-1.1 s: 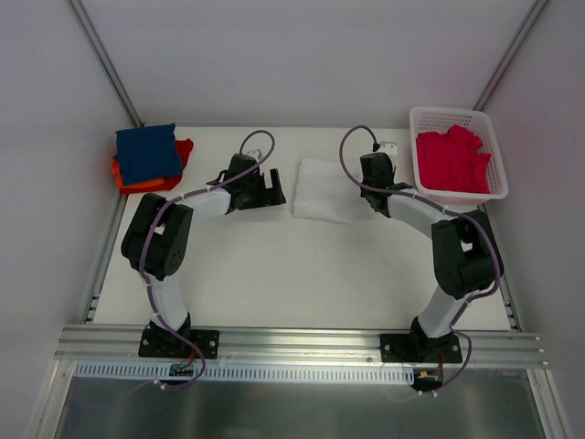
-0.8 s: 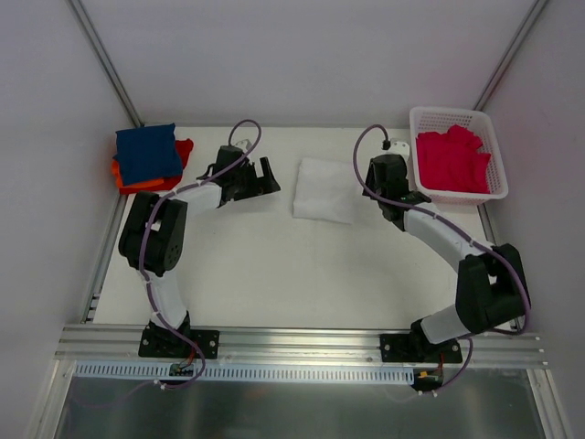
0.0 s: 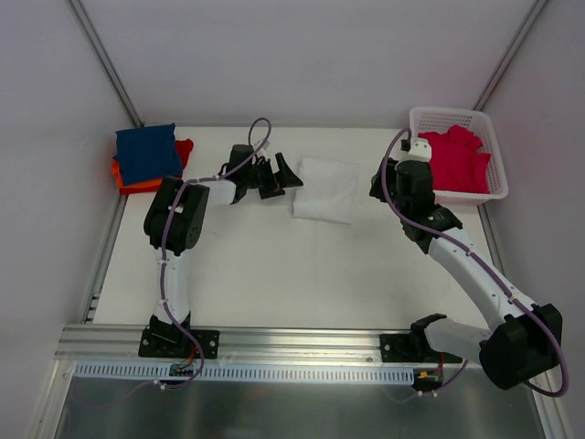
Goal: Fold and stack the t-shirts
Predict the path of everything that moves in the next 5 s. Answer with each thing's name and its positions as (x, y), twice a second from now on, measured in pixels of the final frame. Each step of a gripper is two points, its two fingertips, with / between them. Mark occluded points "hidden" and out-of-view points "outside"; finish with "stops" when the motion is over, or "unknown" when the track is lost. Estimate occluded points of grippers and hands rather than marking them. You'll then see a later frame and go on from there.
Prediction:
folded white t-shirt: (326, 190) (330, 191) (327, 192) (316, 184) (280, 157) (240, 142) (200, 126) (174, 124) (166, 133) (161, 142) (141, 149)
robot's left gripper: (285, 192)/(303, 183) (306, 197)/(319, 190) (311, 202)/(312, 201) (298, 187)/(299, 186) (268, 153)/(268, 153) (233, 134)/(234, 133) (198, 105)/(199, 105) (169, 107)/(170, 107) (159, 124)/(160, 123) (142, 149)/(143, 148) (118, 159)/(120, 158)
robot's right gripper: (374, 178)/(388, 181) (374, 180)/(389, 183) (375, 182)/(389, 185) (376, 186)/(390, 189) (377, 188)/(392, 191) (376, 193)/(390, 195) (376, 196)/(390, 199) (374, 199)/(388, 201) (375, 201)/(389, 203) stops

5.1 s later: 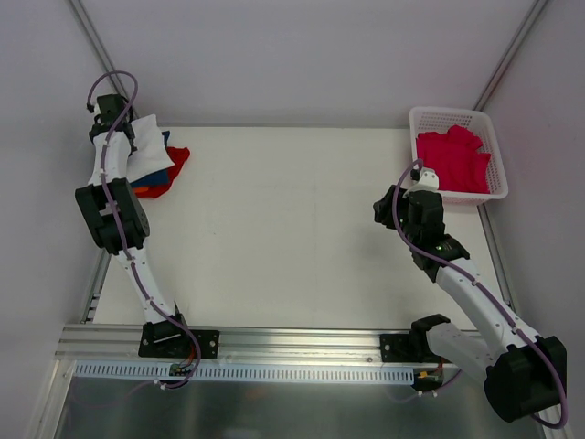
robot's left gripper: (116, 159)/(118, 159) (97, 167)/(127, 156) (102, 150)/(134, 138) (151, 117)/(154, 116) (188, 133)/(188, 132) (159, 133)/(159, 133) (154, 141)/(154, 141) (154, 140)/(154, 139) (167, 107)/(167, 107) (243, 122)/(244, 122) (266, 154)/(290, 154)
robot's right gripper: (375, 204)/(389, 207) (375, 204)/(389, 207) (374, 205)/(387, 207) (373, 204)/(387, 207) (374, 205)/(388, 208) (374, 206)/(387, 209) (373, 207)/(387, 210) (371, 208)/(384, 211) (369, 209)/(382, 212) (368, 207)/(381, 210) (360, 198)/(375, 201)

